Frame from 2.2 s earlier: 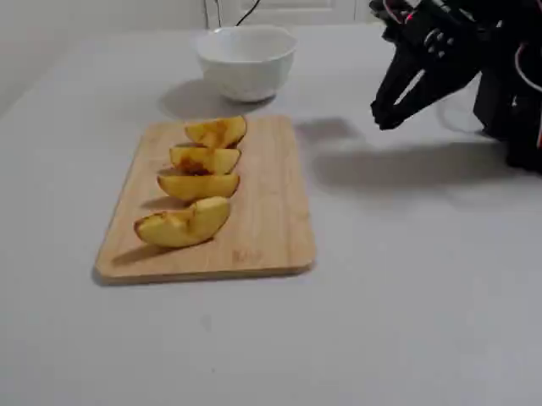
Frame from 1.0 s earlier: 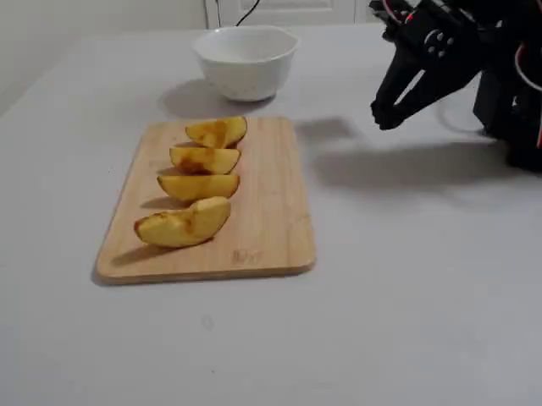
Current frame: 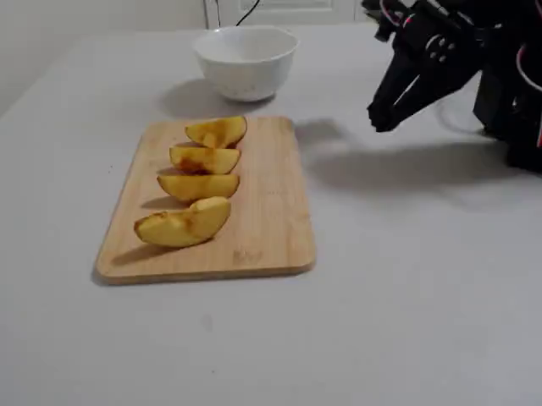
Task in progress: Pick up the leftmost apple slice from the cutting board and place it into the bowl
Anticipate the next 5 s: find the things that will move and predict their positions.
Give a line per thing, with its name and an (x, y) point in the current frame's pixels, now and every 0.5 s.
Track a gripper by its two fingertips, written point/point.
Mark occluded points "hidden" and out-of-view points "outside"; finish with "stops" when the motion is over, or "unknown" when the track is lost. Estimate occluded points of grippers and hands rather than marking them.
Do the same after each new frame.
apple slice with red skin: (183, 223) (183, 223) (183, 223) (183, 223) (185, 222) (187, 222) (190, 221) (166, 100) (180, 1) (235, 37) (236, 60)
black robot gripper: (373, 122)/(379, 130) (346, 91)/(354, 96) (239, 150)/(245, 150) (188, 204)/(217, 174) (185, 216)/(211, 186) (182, 228)/(206, 198) (179, 239)/(201, 210) (140, 114)/(186, 91) outside (218, 33)/(246, 39) (202, 31)/(253, 47)

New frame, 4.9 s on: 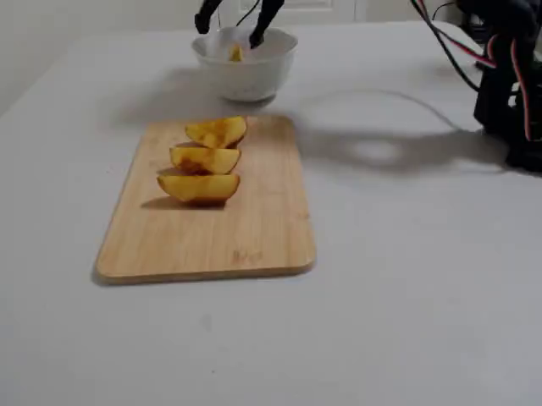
black robot gripper: (202, 31)/(253, 47) outside outside outside (368, 2)/(373, 8) (359, 106)/(365, 114) (359, 104)/(365, 113) (352, 77)/(358, 85) (351, 65)/(357, 73) (357, 80)/(363, 88) (359, 107)/(365, 115)

